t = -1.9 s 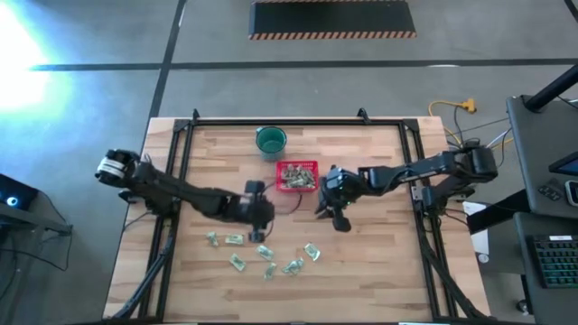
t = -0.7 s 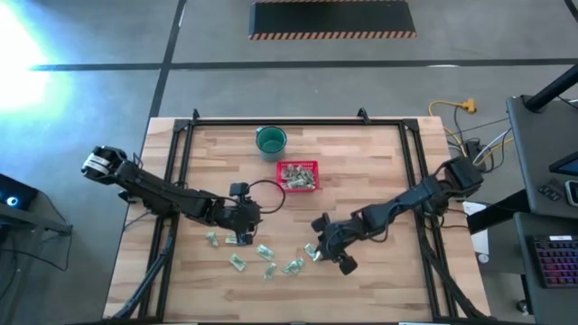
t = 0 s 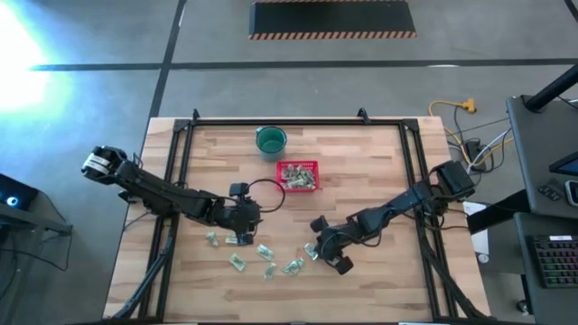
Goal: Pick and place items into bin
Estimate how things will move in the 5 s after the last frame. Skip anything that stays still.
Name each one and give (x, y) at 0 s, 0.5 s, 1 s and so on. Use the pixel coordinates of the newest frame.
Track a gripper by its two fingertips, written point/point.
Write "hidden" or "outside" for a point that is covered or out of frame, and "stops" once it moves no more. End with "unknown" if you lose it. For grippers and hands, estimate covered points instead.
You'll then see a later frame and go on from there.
pale green wrapped candy: (312, 251) (309, 223) (307, 196) (305, 168) stops
pale green wrapped candy: (234, 239) (234, 239) (234, 239) (234, 239) (234, 239) (234, 239) hidden hidden hidden hidden (295, 181)
robot's left gripper: (262, 208)/(263, 218) (262, 208)/(263, 218) (262, 208)/(263, 218) (262, 208)/(263, 218) (261, 210)/(262, 220) (229, 227)/(231, 236) (232, 231)/(232, 240) (231, 235)/(231, 244) (235, 239)/(235, 239) (265, 195)/(265, 195) (285, 175)/(285, 175)
robot's right gripper: (317, 256)/(314, 252) (312, 246)/(312, 246) (304, 193)/(304, 193) (304, 171)/(304, 171) (304, 173)/(305, 167) stops

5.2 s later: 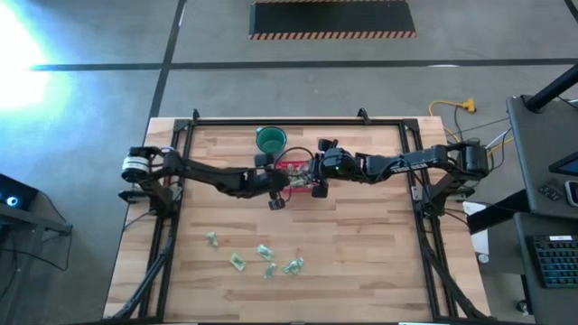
pale green wrapped candy: (297, 265) (297, 265) (297, 265) (297, 265) (297, 265) (296, 266) (304, 254) (310, 245) stops
pale green wrapped candy: (290, 267) (290, 267) (290, 267) (290, 267) (290, 267) (291, 266) (301, 254) (307, 246) stops
robot's left gripper: (285, 178)/(285, 178) (287, 172)/(289, 180) (273, 182)/(276, 193) (260, 193)/(262, 204) (258, 193)/(261, 205) (258, 196)/(260, 207) (258, 198)/(260, 209) stops
robot's right gripper: (303, 170)/(304, 164) (303, 170)/(304, 164) (304, 208)/(302, 202) (307, 250)/(303, 244) (303, 268)/(300, 263) (300, 270)/(297, 265) (306, 254)/(306, 254) (315, 243)/(315, 243) (320, 242)/(319, 235) (322, 241)/(321, 233) (322, 238)/(322, 237)

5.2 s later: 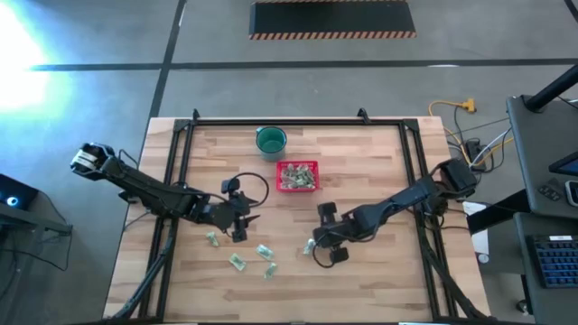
pale green wrapped candy: (312, 243) (307, 192) (304, 180) stops
robot's left gripper: (258, 203)/(260, 214) (258, 202)/(260, 213) (258, 199)/(260, 210) (252, 197)/(253, 209) (225, 220)/(226, 230) (222, 226)/(220, 237) (216, 231)/(213, 242) (213, 238)/(211, 245) (212, 240)/(212, 241) (212, 243)/(212, 244) (212, 239)/(212, 247)
robot's right gripper: (320, 235)/(320, 235) (313, 182)/(313, 182) (309, 177)/(309, 176) (304, 177)/(305, 169) (304, 204)/(303, 196) (315, 226)/(312, 218) (318, 227)/(315, 219) stops

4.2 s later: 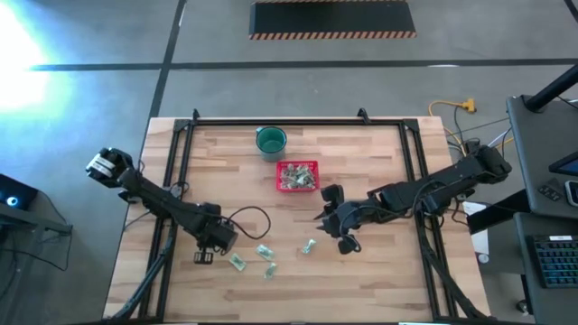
pale green wrapped candy: hidden hidden hidden hidden hidden (272, 185) (278, 180) (285, 175) stops
robot's left gripper: (213, 241)/(213, 242) (212, 242)/(212, 246) (210, 239)/(209, 248) (209, 243)/(208, 246) (227, 229)/(227, 230) (273, 188)/(273, 189) (285, 169)/(285, 169) (286, 170)/(286, 170) (285, 167)/(286, 175) (265, 183)/(265, 191) (248, 197)/(248, 206)
robot's right gripper: (318, 226)/(316, 220) (319, 226)/(318, 220) (319, 226)/(318, 220) (319, 225)/(318, 221) (319, 225)/(318, 221) (319, 225)/(318, 221) (321, 225)/(320, 221) (322, 225)/(321, 221) (321, 226)/(320, 222) (310, 242)/(308, 239) (309, 247)/(306, 239)

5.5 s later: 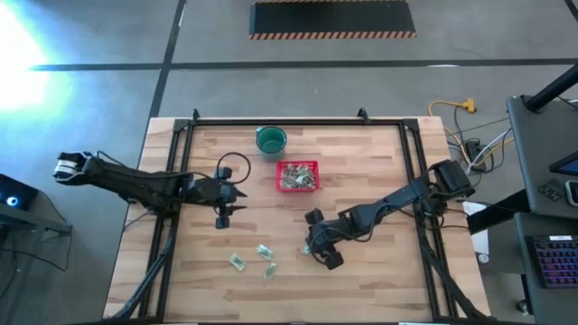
pale green wrapped candy: (308, 247) (308, 247) (307, 247) (305, 235) (303, 204) (305, 184) stops
robot's left gripper: (247, 196)/(246, 205) (247, 197)/(247, 205) (247, 197)/(247, 205) (247, 197)/(247, 205) (247, 196)/(247, 205) (248, 196)/(248, 205) (248, 196)/(248, 205) (248, 196)/(248, 205) (248, 225)/(246, 234) (261, 239)/(259, 248) (263, 242)/(260, 250)
robot's right gripper: (311, 251)/(307, 241) (312, 248)/(309, 240) (313, 245)/(312, 241) (307, 239)/(307, 239) (309, 195)/(309, 195) (311, 181)/(311, 181) (313, 184)/(313, 182) (316, 182)/(318, 176) (324, 216)/(324, 211) stops

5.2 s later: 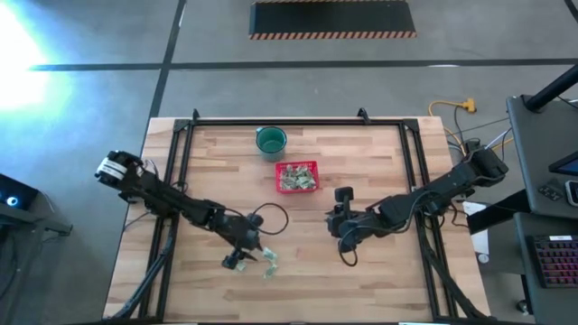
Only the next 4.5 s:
pale green wrapped candy: (269, 255) (271, 255) (272, 255) (274, 242) (285, 199) (288, 175) (289, 177) stops
robot's left gripper: (263, 252)/(259, 260) (269, 253)/(266, 260) (269, 252)/(268, 255) (271, 247)/(271, 247) (281, 197)/(281, 197) (282, 175)/(282, 175) (286, 180)/(286, 180) (286, 178)/(286, 180) (283, 179)/(285, 187) (263, 216)/(261, 224)
robot's right gripper: (327, 218)/(326, 214) (326, 218)/(326, 214) (326, 218)/(326, 214) (326, 218)/(326, 215) (326, 218)/(326, 215) (326, 218)/(326, 215) (326, 218)/(326, 214) (326, 218)/(326, 214) (327, 218)/(326, 215) (318, 237)/(317, 232)

